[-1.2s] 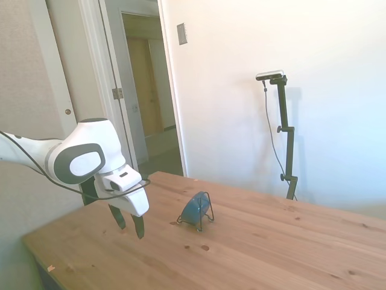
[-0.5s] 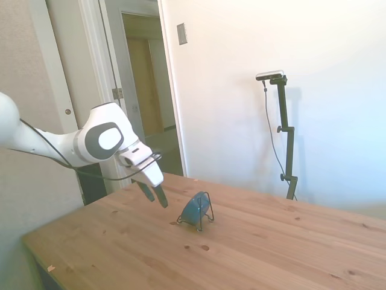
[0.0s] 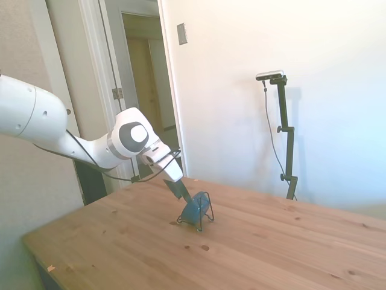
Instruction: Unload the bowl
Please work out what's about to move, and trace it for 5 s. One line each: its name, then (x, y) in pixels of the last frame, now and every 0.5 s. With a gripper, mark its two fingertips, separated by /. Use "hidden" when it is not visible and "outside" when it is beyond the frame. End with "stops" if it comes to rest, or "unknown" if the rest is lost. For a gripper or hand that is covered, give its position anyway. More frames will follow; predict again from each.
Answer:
blue bowl: (195, 208) (195, 208) (195, 208) (195, 208) (195, 208) (192, 203) (179, 202) (157, 212) (135, 222) (141, 232) (144, 234)
gripper: (190, 200)/(181, 196) (196, 204)/(188, 200) (195, 205)/(189, 203) (194, 205)/(190, 204) (192, 206)/(191, 205) (192, 203)/(192, 203) (180, 189)/(180, 189) (145, 207)/(145, 207) (138, 225)/(138, 225) (153, 237)/(153, 237) (155, 238)/(155, 238)

